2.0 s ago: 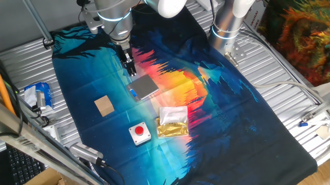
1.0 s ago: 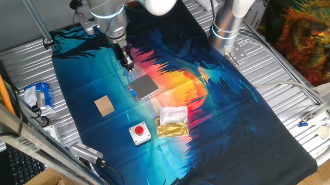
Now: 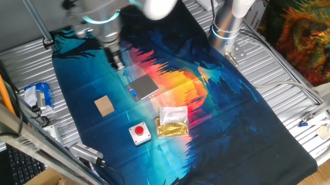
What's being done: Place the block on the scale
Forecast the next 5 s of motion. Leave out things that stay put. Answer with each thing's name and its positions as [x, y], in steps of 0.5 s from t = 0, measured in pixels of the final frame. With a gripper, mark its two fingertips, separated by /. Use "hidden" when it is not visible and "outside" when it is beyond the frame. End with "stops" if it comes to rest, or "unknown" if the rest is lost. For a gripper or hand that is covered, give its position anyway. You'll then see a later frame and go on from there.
gripper: [119, 70]/[119, 70] [100, 76]/[100, 76] [89, 84]/[89, 84] [89, 86]/[89, 86] [89, 92]/[88, 92] [93, 100]/[91, 96] [97, 106]/[91, 92] [100, 108]/[91, 91] [102, 109]/[93, 92] stops

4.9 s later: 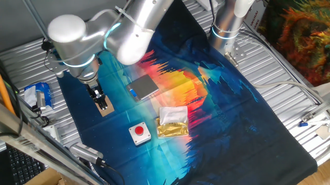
tan wooden block: [104, 106] [104, 106] [104, 106] [104, 106] [104, 106] [104, 106] [104, 106] [104, 105] [106, 102] [111, 97] [115, 92]
gripper: [103, 108]/[93, 91] [102, 108]/[93, 91] [102, 109]/[93, 91] [105, 106]/[95, 89] [104, 107]/[96, 90] [106, 111]/[98, 94] [105, 112]/[97, 96] [104, 111]/[99, 98] [104, 108]/[100, 99] [107, 105]/[103, 94] [117, 96]/[113, 86]

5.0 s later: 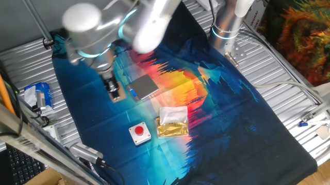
tan wooden block: [115, 92] [118, 84] [119, 82] [119, 83] [119, 83] [119, 83] [125, 80] [132, 80] [136, 81] [140, 82] [141, 84]
gripper: [117, 96]/[113, 86] [117, 87]/[114, 77] [118, 87]/[114, 77] [118, 87]/[115, 77] [118, 87]/[114, 77] [118, 87]/[114, 78] [123, 83]/[119, 73] [130, 83]/[127, 74] [136, 86]/[132, 77] [140, 84]/[136, 76] [140, 89]/[136, 80]

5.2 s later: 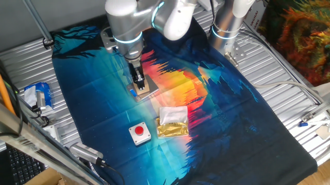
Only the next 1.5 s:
gripper: [140, 89]/[137, 80] [141, 89]/[136, 80] [143, 90]/[135, 76] [145, 88]/[136, 74]

